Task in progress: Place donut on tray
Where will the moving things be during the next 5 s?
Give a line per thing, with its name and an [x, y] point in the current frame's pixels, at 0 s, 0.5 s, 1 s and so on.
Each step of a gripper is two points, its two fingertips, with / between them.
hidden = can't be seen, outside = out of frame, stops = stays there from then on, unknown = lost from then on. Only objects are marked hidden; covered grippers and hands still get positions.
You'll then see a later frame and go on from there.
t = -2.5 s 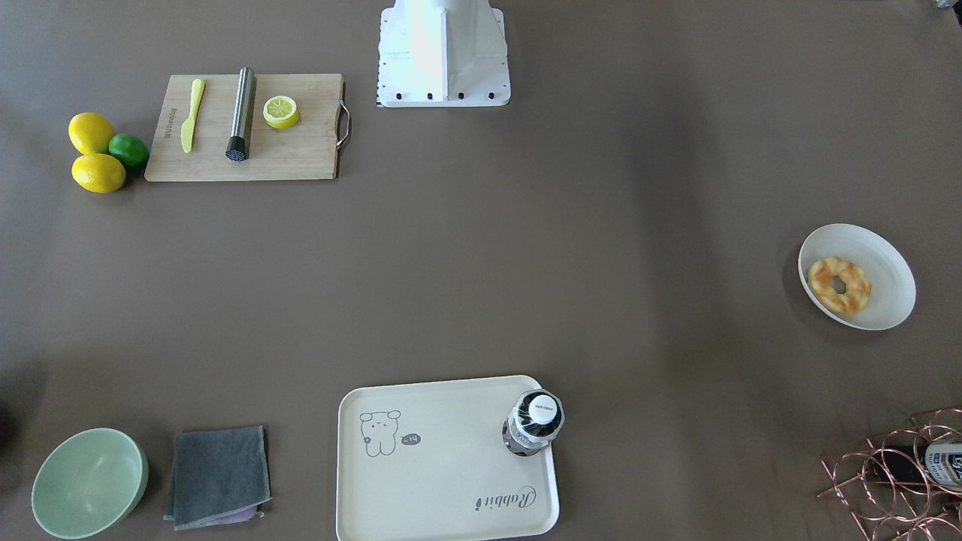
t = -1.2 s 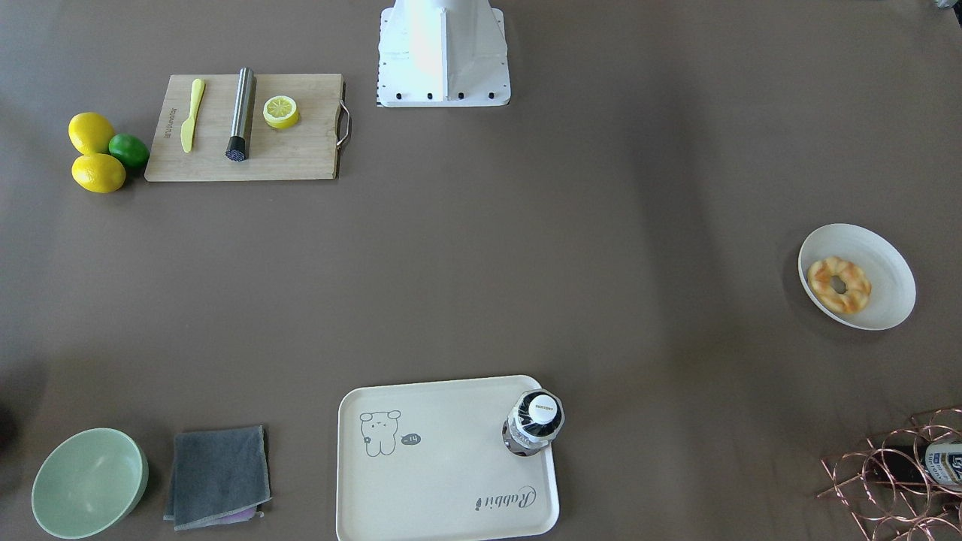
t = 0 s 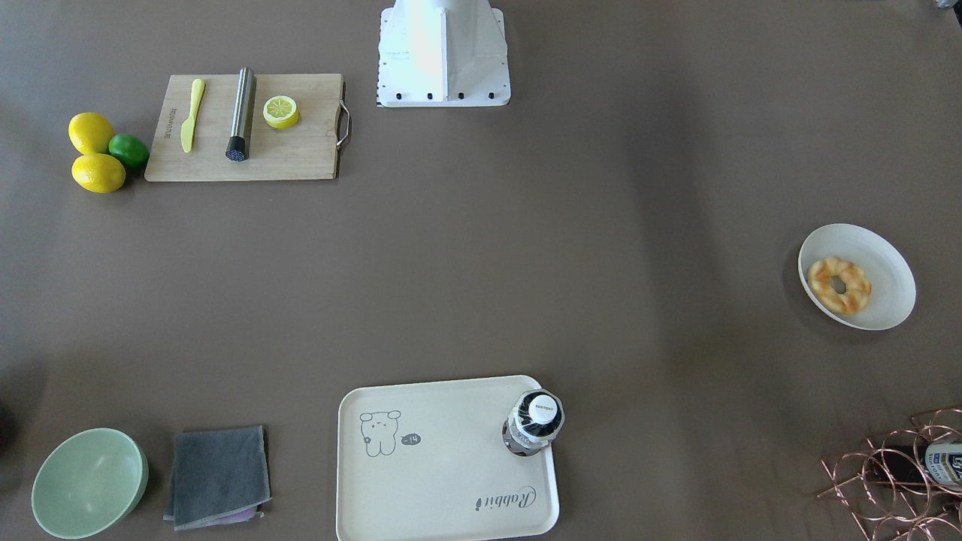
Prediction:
white plate: [857, 277] [857, 277] [857, 277] [857, 277] [857, 277] [857, 277] [852, 276] [824, 271] [794, 265] [691, 239] [589, 213]
golden donut: [840, 284] [840, 284] [840, 284] [840, 284] [840, 284] [840, 284] [835, 282] [804, 272] [771, 261] [676, 239] [580, 217]
robot's left gripper: outside outside outside/[960, 169] outside/[919, 232] [940, 256]/[894, 252] [921, 260]/[880, 256] [911, 261]/[885, 259] [893, 268]/[892, 268] [848, 261]/[847, 261] [758, 231]/[757, 231] [649, 204]/[648, 203]

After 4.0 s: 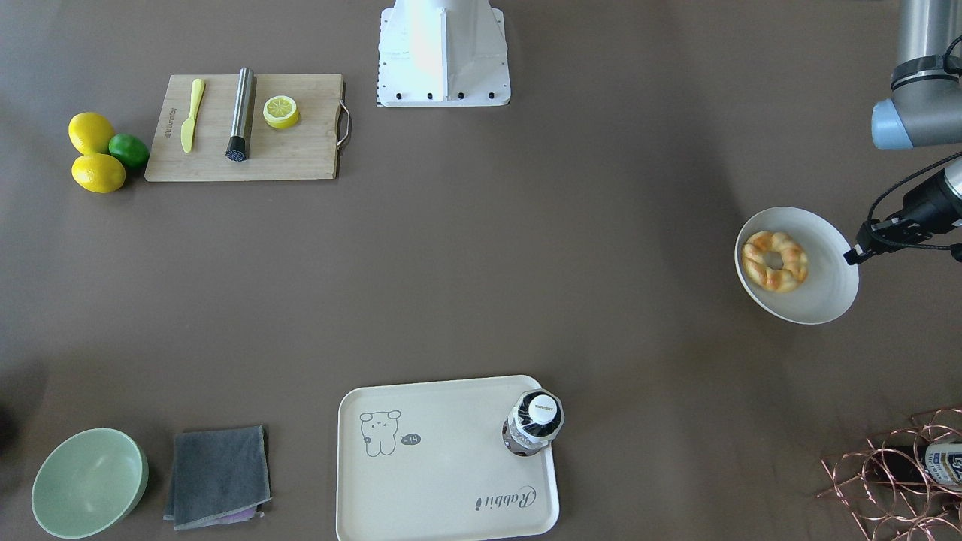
white plate: [797, 266] [694, 240] [592, 214] [498, 193] [421, 183] [403, 182] [386, 180] [370, 179] stops
golden donut: [774, 261] [679, 239] [583, 217] [495, 200] [421, 191] [404, 190] [387, 189] [371, 188] stops
robot's left gripper: [850, 261]/[848, 261] [762, 232]/[761, 232] [652, 204]/[650, 204] [564, 197]/[562, 197] [495, 180]/[493, 180] [468, 174]/[466, 173] [450, 175]/[448, 175] [446, 172]/[444, 172] stops
robot's right gripper: outside outside outside [84, 191]/[37, 200] [181, 200]/[134, 202] [245, 181]/[198, 181] [280, 169]/[234, 171] [287, 167]/[242, 167] [303, 164]/[259, 164] [308, 167]/[277, 167] [310, 167]/[302, 167]

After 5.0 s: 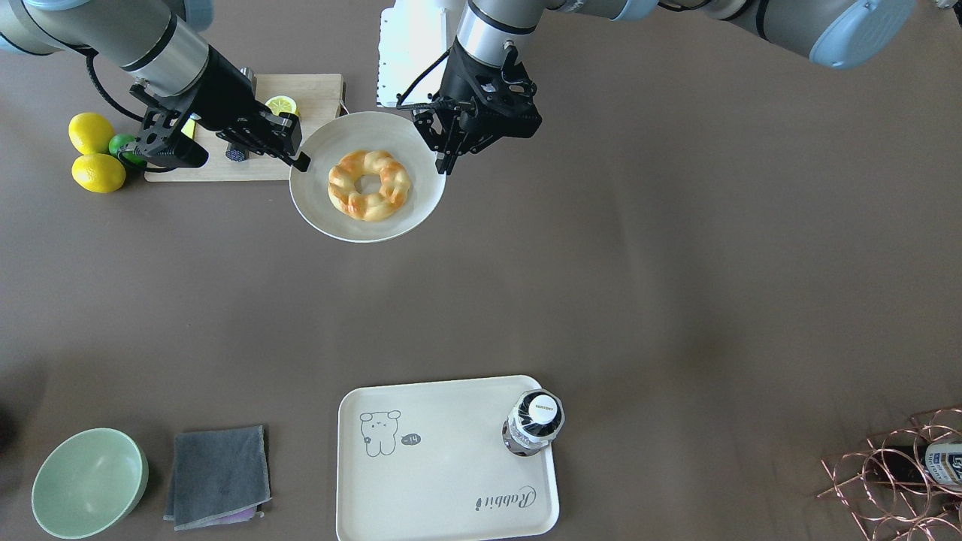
white plate: [367, 176] [363, 211] [360, 246] [358, 284] [377, 365] [396, 447] [408, 462] [416, 470] stops
golden donut: [368, 185] [365, 220] [361, 255] [359, 293] [375, 374] [391, 454] [404, 472] [412, 481] stops
robot's left gripper: [444, 169]/[442, 169] [446, 170]/[443, 170] [483, 169]/[438, 166] [543, 164]/[488, 163] [585, 158]/[532, 158] [595, 159]/[542, 161] [596, 160]/[543, 163] [595, 160]/[542, 162] [608, 159]/[554, 162] [692, 148]/[629, 148] [763, 148]/[697, 141]
robot's right gripper: [309, 167]/[304, 167] [312, 169]/[310, 168] [306, 185]/[304, 184] [310, 257]/[309, 256] [341, 340]/[339, 338] [364, 390]/[363, 388] [388, 408]/[387, 406] [404, 409]/[400, 398] [388, 420]/[363, 376] [184, 402]/[148, 373] [20, 369]/outside

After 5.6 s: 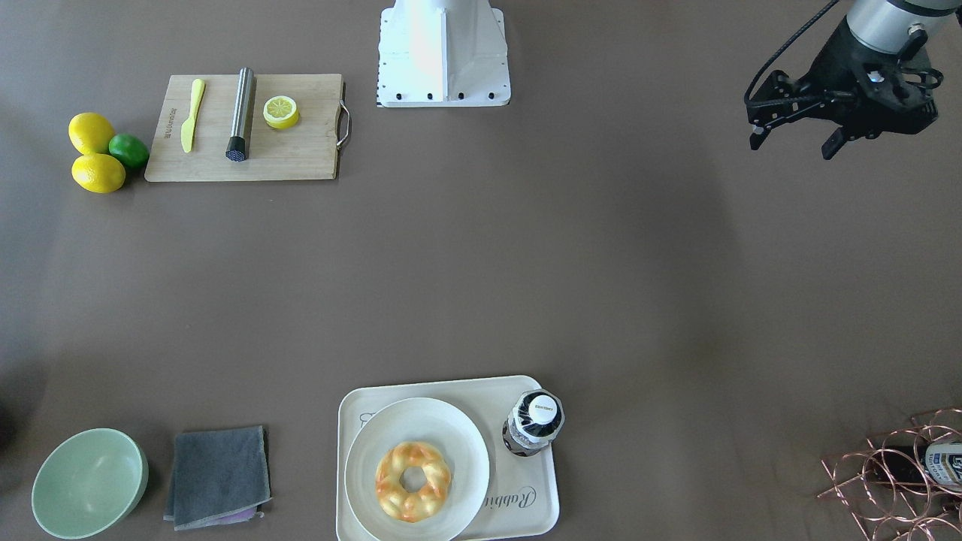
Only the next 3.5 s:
robot's left gripper: [820, 155]/[754, 145] [884, 152]/[817, 141] [944, 167]/[879, 156] outside/[914, 160] outside/[948, 156] outside outside outside

